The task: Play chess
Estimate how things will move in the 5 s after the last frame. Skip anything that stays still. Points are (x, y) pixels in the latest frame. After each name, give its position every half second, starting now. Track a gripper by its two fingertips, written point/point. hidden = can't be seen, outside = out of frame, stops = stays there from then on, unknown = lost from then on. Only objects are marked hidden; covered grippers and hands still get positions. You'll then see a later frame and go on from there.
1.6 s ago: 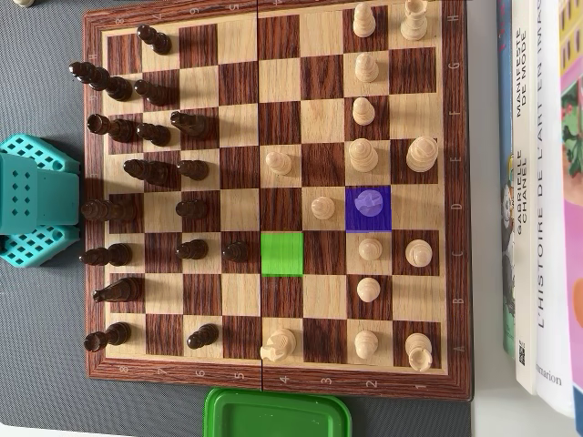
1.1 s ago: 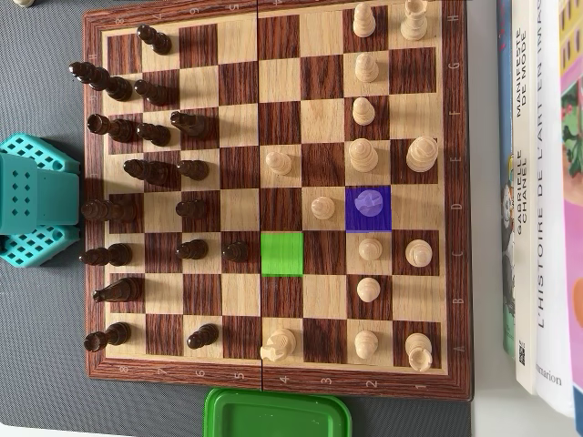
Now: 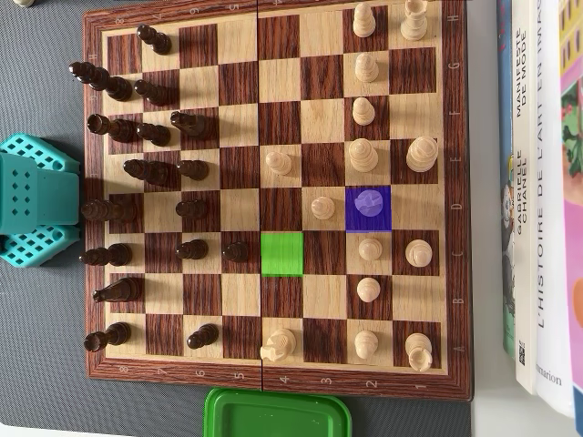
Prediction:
gripper: outside outside outside outside outside outside (132, 182)/(120, 177) (159, 197)/(172, 196) (221, 200)/(240, 200) (296, 219)/(317, 216) (332, 226)/(353, 223)

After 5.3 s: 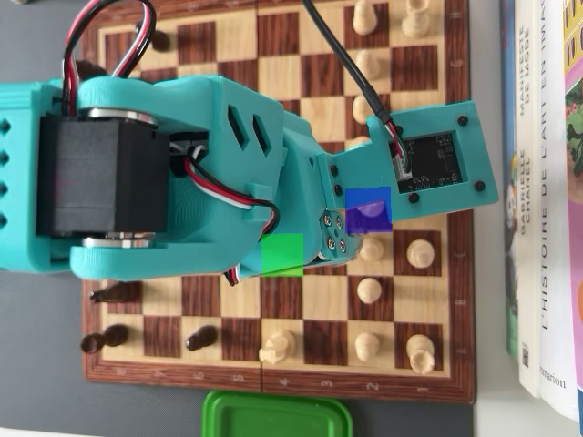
white chess knight: (368, 202) (368, 202) hidden hidden hidden hidden hidden hidden hidden hidden (353, 195)
gripper: (332, 226)/(353, 223) (333, 224)/(340, 223) (344, 217)/(351, 216) (346, 218)/(366, 214) (360, 216)/(380, 212) (361, 220)/(381, 216) (361, 220)/(381, 216) (360, 220)/(362, 219) (360, 220)/(362, 219) (362, 220)/(363, 219) (343, 217)/(345, 216)

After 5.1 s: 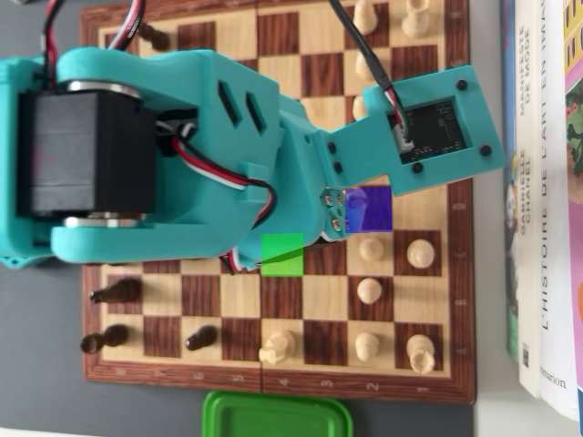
white chess knight: (353, 195) hidden hidden hidden hidden hidden hidden hidden hidden hidden (276, 255)
gripper: (336, 216)/(338, 215) (300, 234)/(302, 234) (258, 263)/(260, 263) (258, 269)/(260, 269) (253, 266)/(255, 266) (262, 268)/(264, 268) (263, 269)/(265, 269) (262, 269)/(274, 268) (264, 271)/(277, 271) (251, 273)/(264, 273) (238, 266)/(246, 265)

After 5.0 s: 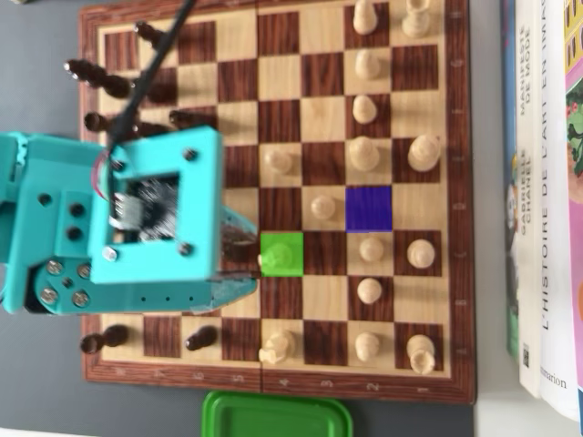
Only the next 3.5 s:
gripper: (238, 266)/(246, 265) (253, 241)/(252, 237) (110, 221)/(80, 217) outside outside outside outside outside

